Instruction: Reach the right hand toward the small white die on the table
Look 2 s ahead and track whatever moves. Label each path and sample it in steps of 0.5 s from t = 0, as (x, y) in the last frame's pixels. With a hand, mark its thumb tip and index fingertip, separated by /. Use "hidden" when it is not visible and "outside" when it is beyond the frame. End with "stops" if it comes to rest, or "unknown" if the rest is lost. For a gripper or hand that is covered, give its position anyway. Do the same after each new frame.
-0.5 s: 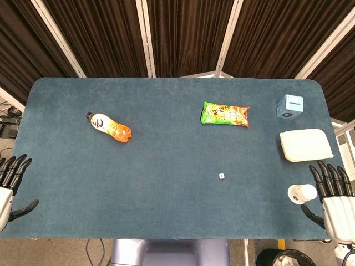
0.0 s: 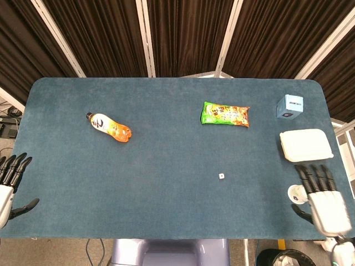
left robot hand: (38, 199)/(31, 158) (42, 195)/(37, 153) (44, 194)/(41, 154) stops
right robot hand: (292, 205)/(296, 166) (254, 196)/(243, 170) (236, 197)/(220, 175) (235, 196)/(221, 175) (236, 200)/(220, 178)

